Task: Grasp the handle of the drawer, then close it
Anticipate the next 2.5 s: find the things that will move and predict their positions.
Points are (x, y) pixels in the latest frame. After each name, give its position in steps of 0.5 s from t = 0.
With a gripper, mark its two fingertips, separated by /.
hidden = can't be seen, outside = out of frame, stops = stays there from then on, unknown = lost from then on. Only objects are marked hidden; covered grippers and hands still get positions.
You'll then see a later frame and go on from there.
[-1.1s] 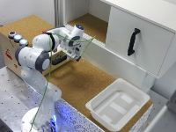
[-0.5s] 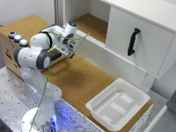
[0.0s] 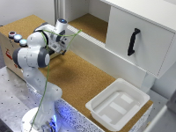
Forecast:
gripper: (58, 50)/(58, 50) (55, 47)/(55, 47) (57, 44)/(57, 44) (61, 45)/(57, 42) (63, 46)/(56, 41) (63, 46)/(56, 41)

